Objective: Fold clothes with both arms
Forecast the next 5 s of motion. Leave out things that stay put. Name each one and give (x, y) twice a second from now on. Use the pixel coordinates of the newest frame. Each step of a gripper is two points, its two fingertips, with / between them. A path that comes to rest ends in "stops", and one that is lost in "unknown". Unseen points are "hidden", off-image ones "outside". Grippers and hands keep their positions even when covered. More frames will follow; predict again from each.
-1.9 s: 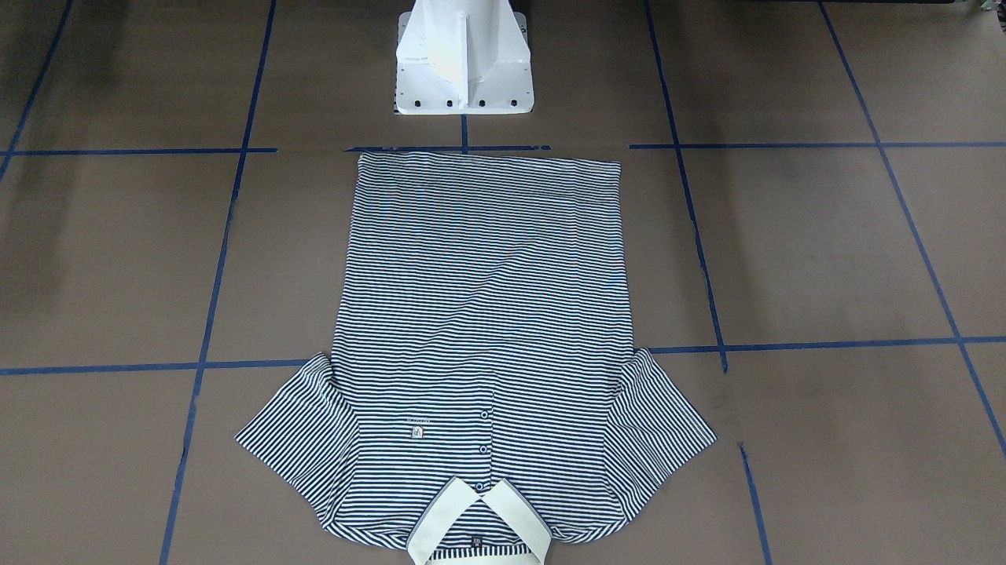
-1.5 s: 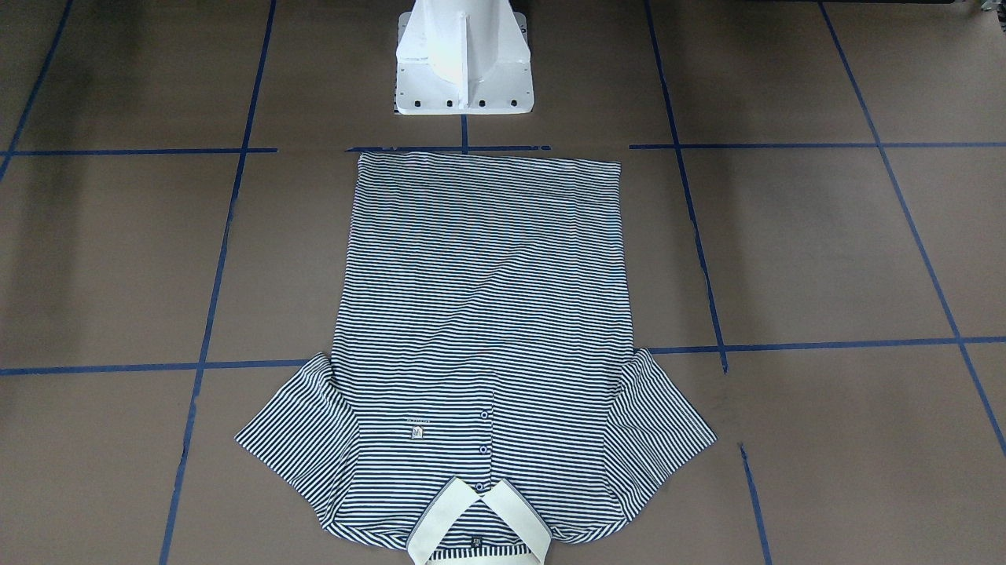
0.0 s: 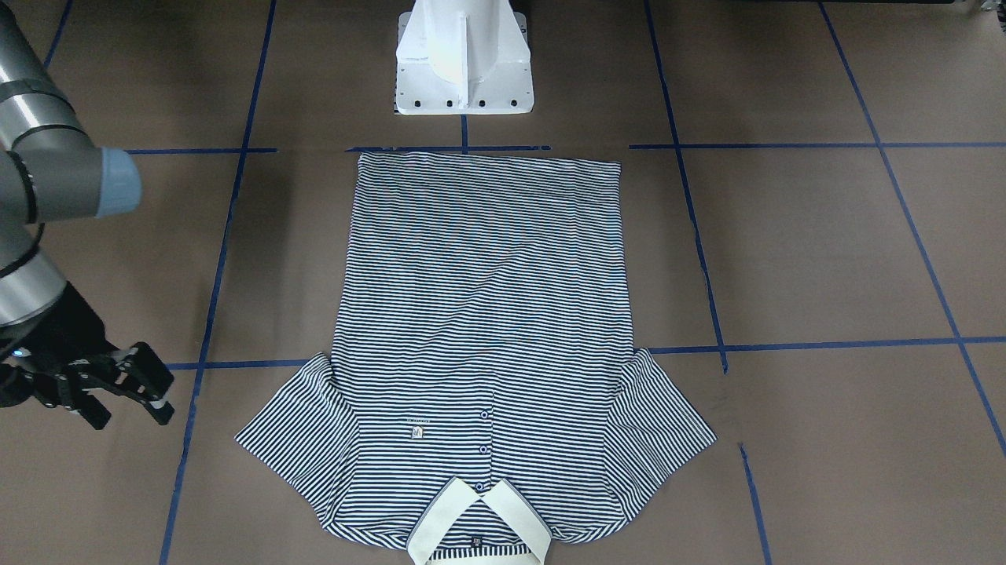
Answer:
robot's right gripper: (168, 419)/(107, 424) (245, 434)/(204, 433) (252, 437)/(220, 436) (262, 443)/(231, 442) (265, 440)/(235, 438) (263, 440)/(233, 439) (251, 440)/(250, 440) (279, 432)/(278, 432) (397, 409)/(397, 409) (435, 407)/(435, 407) (440, 423)/(394, 418)

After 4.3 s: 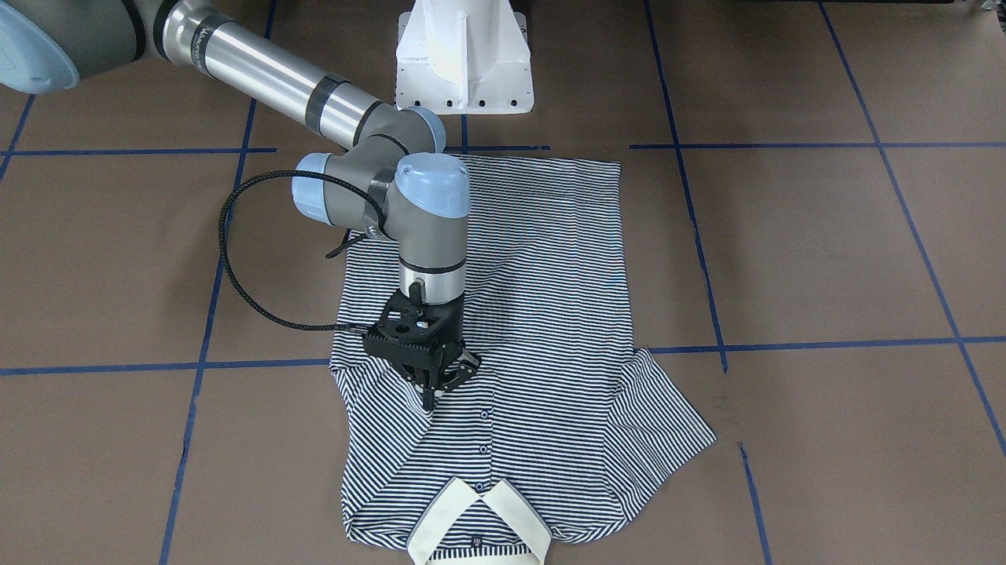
robot's left gripper: outside outside outside (982, 342)/(913, 319) (834, 423)/(784, 419) (770, 441)/(726, 441) (729, 436)/(689, 434) (723, 439)/(687, 438) (727, 441)/(692, 440) (724, 442)/(693, 442) (706, 443)/(706, 443)
robot's right gripper: (430, 407)/(430, 407) (441, 412)/(425, 409) (403, 435)/(331, 435) (193, 420)/(113, 437) (112, 405)/(33, 428) (107, 404)/(28, 427) (105, 405)/(25, 427) (102, 406)/(23, 428) stops

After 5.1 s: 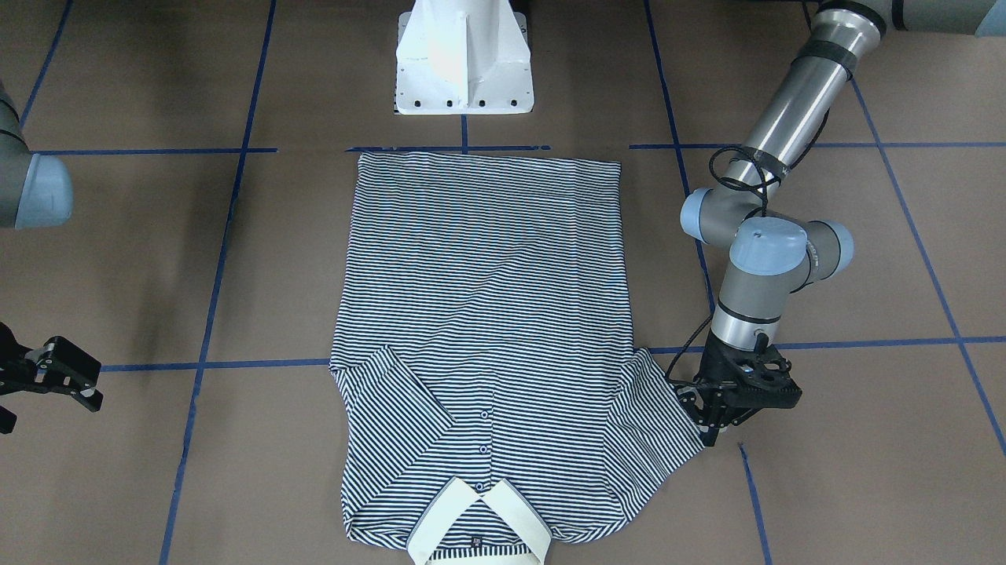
robot's left gripper: (705, 443)/(705, 443) (687, 439)/(687, 439) (609, 436)/(609, 436) (550, 436)/(550, 436) (557, 410)/(519, 414) (603, 317)/(538, 312) (606, 232)/(550, 224) (618, 192)/(575, 191) (622, 177)/(595, 178) stops
robot's right gripper: (97, 406)/(17, 426) (97, 406)/(17, 426) (97, 406)/(17, 426) (97, 406)/(17, 426) (107, 401)/(28, 421) (215, 332)/(149, 346) (331, 203)/(277, 207) (375, 142)/(327, 142) stops

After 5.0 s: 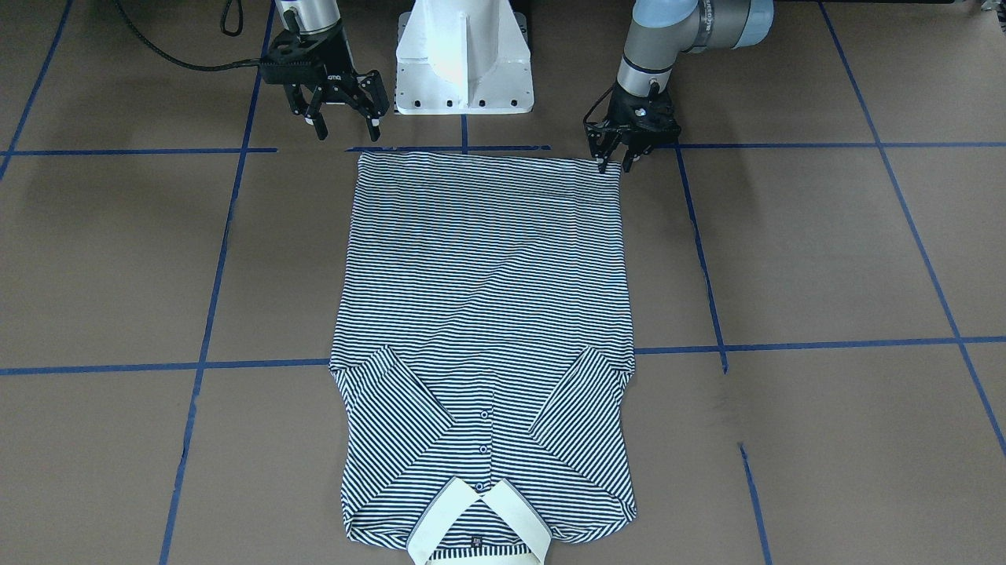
striped polo shirt with white collar: (486, 358) (486, 358) (486, 358) (486, 358) (486, 358) (486, 358) (485, 337) (482, 289) (479, 241) (482, 246) (489, 305)
robot's left gripper: (623, 172)/(600, 173) (623, 174)/(603, 176) (611, 173)/(610, 173) (606, 168)/(606, 168) (604, 167)/(603, 167) (603, 167)/(602, 167) (602, 166)/(602, 166) (597, 116)/(596, 116) (605, 19)/(604, 19) (611, 73)/(610, 73) (639, 182)/(638, 182)
robot's right gripper: (375, 140)/(327, 139) (375, 140)/(327, 139) (375, 141)/(328, 140) (381, 155)/(346, 151) (381, 162)/(352, 157) (381, 164)/(356, 159) (370, 167)/(369, 167) (353, 129)/(353, 129) (314, 33)/(313, 33) (325, 71)/(324, 71) (334, 217)/(333, 217)

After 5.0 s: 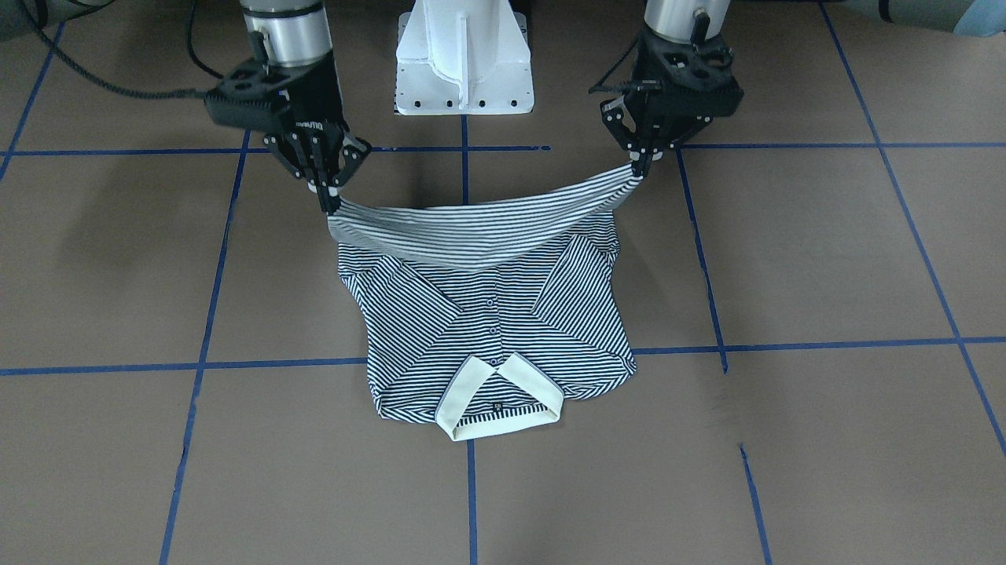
striped polo shirt with white collar: (489, 304) (493, 316) (496, 325) stops
robot's left gripper: (639, 178)/(637, 178) (657, 299)/(655, 299) (676, 370)/(675, 370) (666, 368)/(665, 368) (676, 353)/(640, 350) (691, 311)/(632, 300) (663, 242)/(617, 237) (623, 232)/(606, 232) (620, 243)/(603, 244) stops
robot's right gripper: (334, 213)/(332, 212) (352, 341)/(351, 341) (340, 397)/(339, 397) (336, 401)/(333, 400) (354, 404)/(306, 392) (313, 398)/(247, 397) (289, 398)/(223, 401) stops

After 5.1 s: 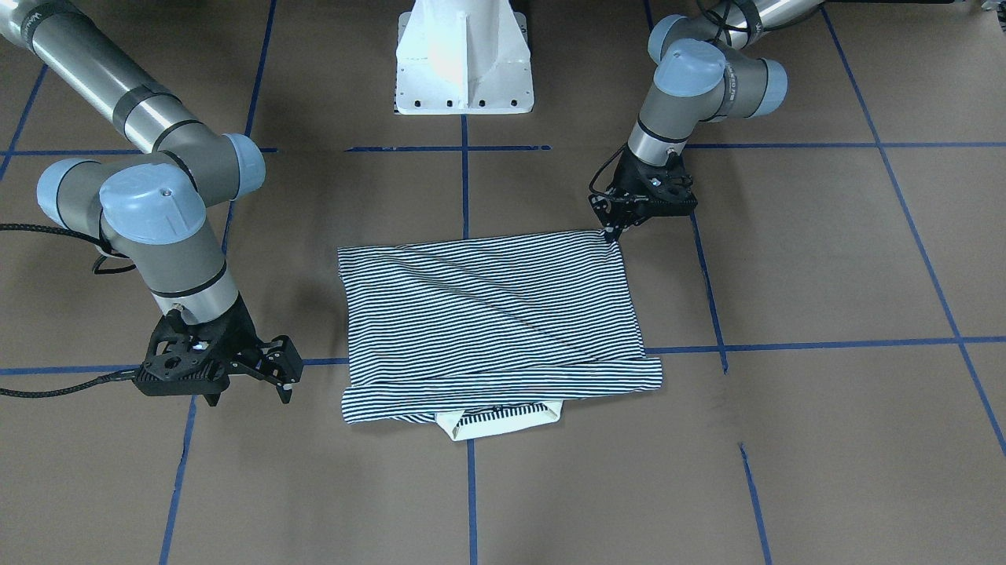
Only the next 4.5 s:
striped polo shirt with white collar: (494, 326) (500, 329) (517, 339) (570, 372) (603, 393) (613, 400) (623, 406) stops
robot's left gripper: (613, 242)/(604, 242) (611, 239)/(610, 239) (662, 281)/(661, 281) (740, 381)/(739, 381) (780, 489)/(779, 489) (827, 502)/(790, 498) (858, 501)/(785, 490) stops
robot's right gripper: (286, 399)/(220, 402) (286, 399)/(220, 402) (286, 400)/(221, 402) (284, 401)/(219, 403) (282, 402)/(217, 403) (323, 404)/(260, 401) (459, 412)/(414, 400) (527, 396)/(494, 386) (518, 402)/(486, 392) (508, 405)/(476, 394)

